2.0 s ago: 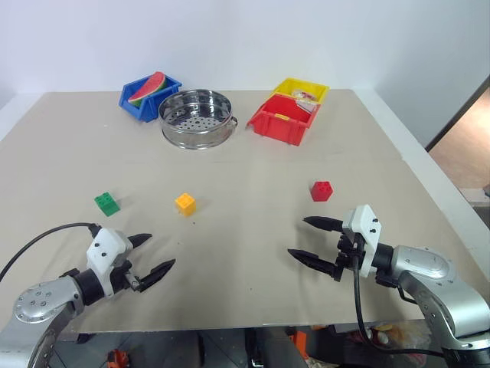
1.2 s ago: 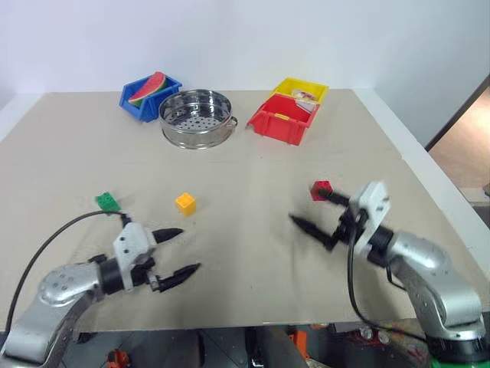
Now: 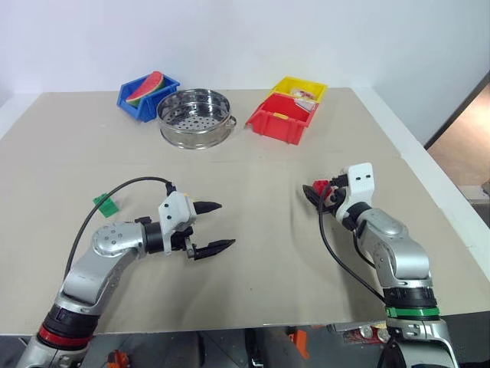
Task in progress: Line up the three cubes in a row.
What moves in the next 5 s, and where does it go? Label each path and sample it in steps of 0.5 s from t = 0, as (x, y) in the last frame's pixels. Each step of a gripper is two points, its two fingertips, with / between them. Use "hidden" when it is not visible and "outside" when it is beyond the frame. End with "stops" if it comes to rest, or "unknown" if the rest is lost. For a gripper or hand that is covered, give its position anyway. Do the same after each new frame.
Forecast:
red cube: (322, 191) (321, 190) (284, 217) (268, 227) (267, 230) stops
left gripper: (223, 205)/(236, 240) (224, 204)/(238, 238) (210, 210)/(227, 243) (198, 210)/(216, 241) (184, 202)/(205, 231) (169, 195)/(194, 222) (48, 173)/(93, 177) (63, 192)/(102, 189) (78, 197)/(112, 195) (96, 202)/(116, 199) (95, 194)/(113, 192)
right gripper: (325, 184)/(302, 185) (321, 184)/(309, 187) (280, 208)/(274, 224) (262, 214)/(260, 237) (259, 208)/(260, 236) (256, 202)/(260, 235) (247, 187)/(250, 225) (252, 182)/(253, 221) (251, 180)/(252, 218) stops

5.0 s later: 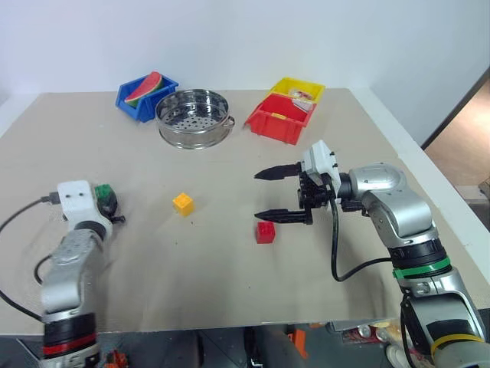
green cube: (105, 195) (199, 177) (215, 209) (230, 236) stops
yellow cube: (185, 204) (185, 204) (185, 204) (185, 204) (185, 204) (185, 204) (185, 204) (185, 204) (185, 204) (182, 204) (171, 212)
left gripper: (95, 194)/(113, 192) (202, 169)/(210, 185) (217, 200)/(223, 217) (230, 226)/(234, 243) (233, 226)/(235, 246) (210, 181)/(220, 213) (177, 170)/(200, 189) (185, 184)/(207, 201) (191, 193)/(201, 201) (190, 194)/(200, 202) (188, 203)/(193, 216)
right gripper: (253, 177)/(253, 215) (275, 168)/(272, 204) (280, 172)/(274, 208) (285, 175)/(276, 211) (285, 175)/(276, 212) (286, 173)/(277, 209) (283, 173)/(276, 209) (286, 180)/(279, 216) stops

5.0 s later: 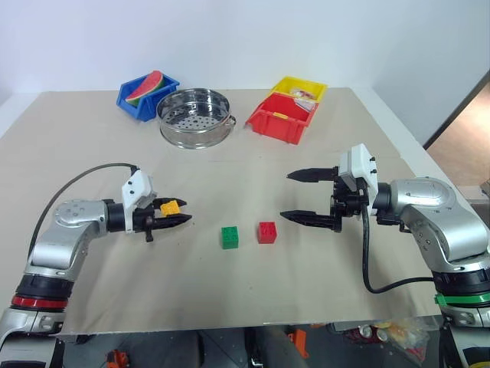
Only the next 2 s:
yellow cube: (171, 212) (178, 231) (189, 240) stops
left gripper: (188, 203)/(193, 216) (196, 223)/(198, 238) (207, 233)/(208, 248) stops
right gripper: (286, 176)/(279, 213) (287, 177)/(280, 214) (287, 179)/(281, 215) (283, 193)/(284, 234) (279, 201)/(286, 245)

